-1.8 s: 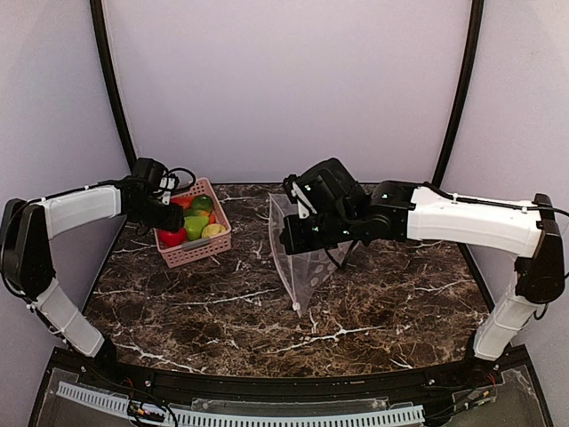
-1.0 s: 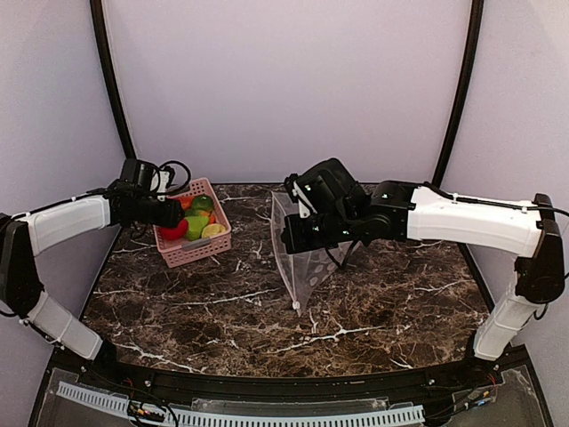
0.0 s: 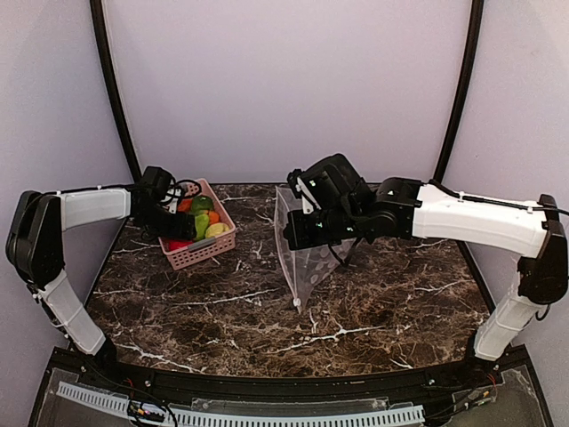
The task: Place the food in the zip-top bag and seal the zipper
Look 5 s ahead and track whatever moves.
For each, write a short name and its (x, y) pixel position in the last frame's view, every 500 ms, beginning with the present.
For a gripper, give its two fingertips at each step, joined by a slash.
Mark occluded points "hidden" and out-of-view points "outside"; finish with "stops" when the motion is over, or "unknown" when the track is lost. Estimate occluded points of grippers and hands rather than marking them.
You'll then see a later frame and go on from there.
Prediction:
red apple: (179, 239) (177, 240) (176, 240) (176, 240) (176, 234) (182, 217) (210, 223) (233, 233) (267, 234) (277, 231) (278, 234)
clear dotted zip-top bag: (311, 243) (311, 243) (311, 243) (311, 243) (311, 243) (314, 240) (319, 233) (319, 232) (318, 233) (313, 230) (310, 229)
left gripper: (190, 237)/(186, 228) (188, 241)/(183, 232) (187, 243)/(182, 234) (186, 241)/(182, 232) (184, 229)/(181, 221) (189, 211)/(186, 206) (214, 215)/(211, 211) (233, 223)/(230, 219) (265, 223)/(261, 221) (275, 221)/(273, 219) (278, 224)/(275, 222)
right gripper: (284, 234)/(284, 231) (284, 234)/(284, 231) (284, 234)/(284, 231) (284, 234)/(284, 231) (285, 234)/(285, 231) (289, 230)/(289, 227) (296, 223)/(296, 220) (295, 222)/(295, 219) (293, 220)/(293, 217) stops

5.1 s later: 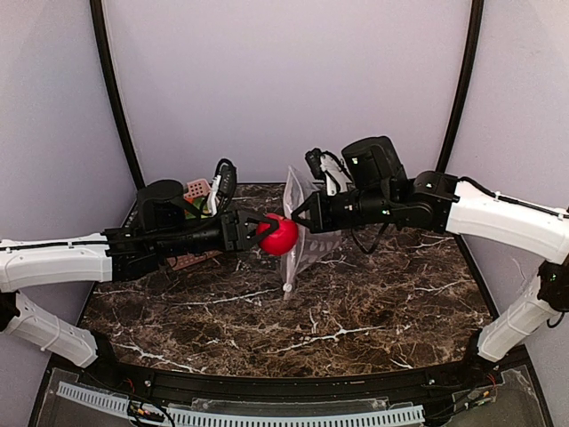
red apple: (277, 235) (268, 242) (205, 230) (174, 242) (171, 247) (171, 248) hidden hidden hidden hidden hidden
green pear: hidden hidden (196, 228) (194, 229) (188, 236) (188, 237) hidden hidden hidden hidden hidden
left gripper: (278, 225)/(276, 223) (272, 231)/(269, 229) (211, 220)/(209, 216) (180, 234)/(177, 225) (183, 233)/(181, 222) (173, 211)/(170, 204) (214, 222)/(210, 217) (263, 239)/(259, 235) (285, 249)/(282, 244) (295, 244)/(293, 241) (291, 237)/(289, 234)

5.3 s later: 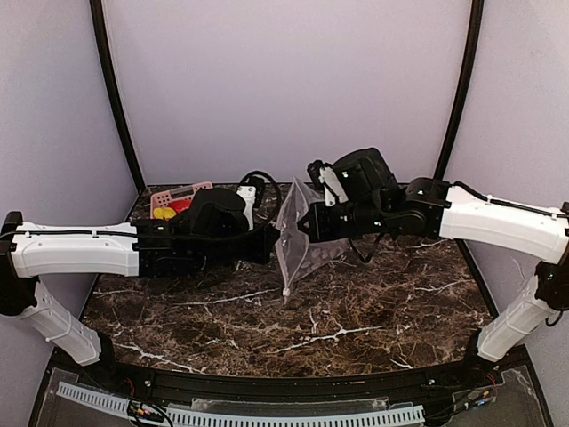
clear dotted zip-top bag: (308, 237) (295, 231) (287, 220) (284, 216) (279, 220) (276, 223) (275, 226) (272, 228) (280, 236) (293, 247) (295, 253)
left gripper: (280, 234)/(279, 232) (261, 221)/(261, 219) (257, 213)/(256, 211) (265, 215)/(265, 213) (268, 219)/(267, 218) (269, 223)/(268, 221) (267, 225)/(266, 223) (247, 222)/(246, 220) (230, 223)/(230, 221) (244, 237)/(242, 235) (243, 237)/(239, 233)
right gripper: (297, 225)/(297, 222) (309, 228)/(309, 225) (308, 233)/(308, 230) (294, 236)/(295, 233) (287, 234)/(288, 230) (282, 231)/(283, 228) (280, 229)/(281, 226) (283, 225)/(283, 222) (288, 223)/(288, 220) (284, 235)/(284, 232) (278, 245)/(278, 242)

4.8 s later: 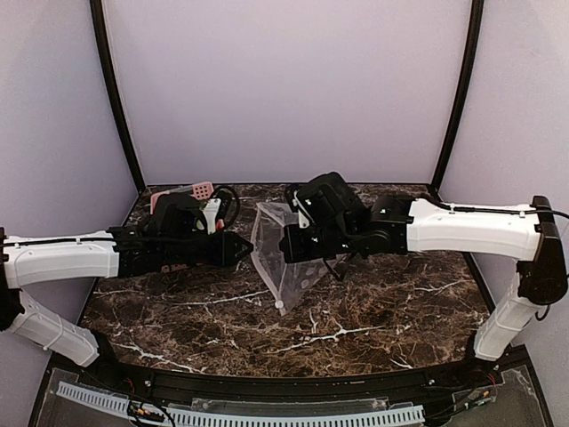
left gripper: (253, 248)/(251, 245) (229, 229)/(226, 224) (204, 239)/(205, 230) (193, 241)/(200, 230) (192, 244)/(201, 232) (192, 243)/(202, 232) (191, 242)/(201, 231) (189, 242)/(198, 232) (189, 242)/(197, 232) (189, 243)/(197, 233) (188, 237)/(194, 227)

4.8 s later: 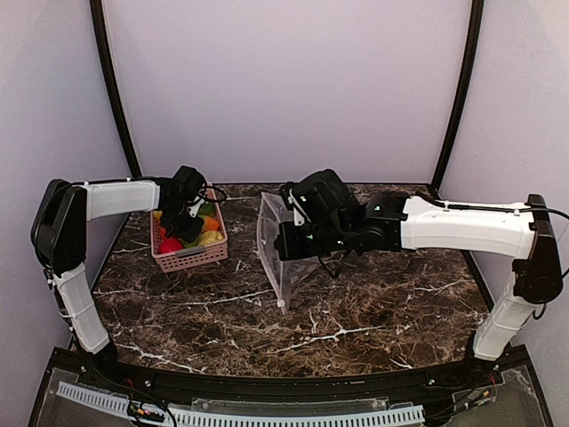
green pear: (188, 237) (186, 225) (191, 214) (213, 210) (252, 204) (267, 206) (266, 212) (265, 221) (272, 233) (283, 248) (295, 267)
clear dotted zip-top bag: (295, 249) (298, 242) (301, 235) (301, 233) (301, 233) (299, 233) (301, 235) (304, 244) (315, 261) (315, 267) (311, 264)
left gripper: (189, 243)/(197, 233) (186, 230)/(191, 220) (189, 215)/(190, 208) (209, 209)/(206, 204) (242, 204)/(239, 200) (257, 206)/(255, 202) (258, 211)/(256, 208) (259, 219)/(257, 216) (271, 233)/(269, 229) (277, 243)/(276, 237) (279, 248)/(279, 240)
right gripper: (274, 245)/(274, 242) (278, 240)/(278, 237) (284, 234)/(284, 232) (285, 233)/(285, 230) (282, 233)/(282, 230) (282, 232)/(282, 230) (281, 232)/(281, 229) (278, 232)/(278, 229) (274, 238)/(274, 235) (277, 234)/(277, 231) (279, 231)/(279, 228)

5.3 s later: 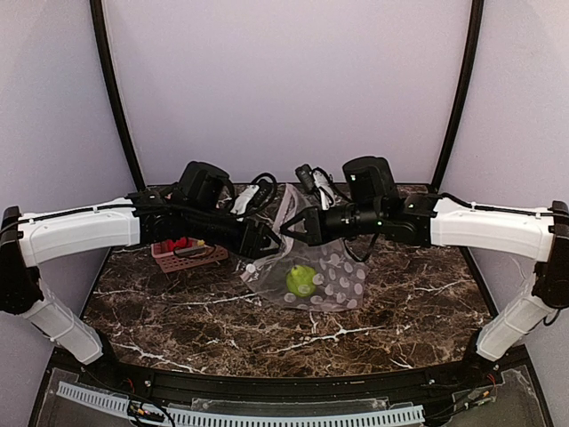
red apple: (180, 246) (180, 246) (180, 246) (180, 246) (180, 246) (180, 246) (179, 243) (174, 225) (204, 210) (227, 200) (226, 189)
green pear: (301, 280) (312, 295) (315, 294) (315, 294) (316, 295) (316, 295) (316, 295) (316, 295) (318, 294) (301, 287) (263, 275)
clear dotted zip-top bag: (309, 261) (313, 260) (318, 257) (319, 259) (320, 260) (321, 261) (321, 261) (321, 261) (321, 257) (303, 254) (267, 254)
left gripper: (279, 250)/(282, 241) (277, 235)/(275, 229) (232, 202)/(229, 197) (203, 226)/(202, 218) (184, 245)/(187, 235) (182, 248)/(186, 237) (183, 244)/(184, 234) (181, 225)/(180, 218) (206, 211)/(202, 206) (223, 201)/(219, 197) (218, 189)/(214, 186)
right gripper: (280, 230)/(280, 228) (283, 229)/(283, 226) (288, 225)/(288, 222) (291, 226)/(291, 224) (293, 227)/(293, 225) (293, 229)/(293, 226) (293, 229)/(293, 227) (293, 230)/(293, 227) (293, 232)/(293, 229) (288, 237)/(288, 234) (278, 245)/(278, 242)

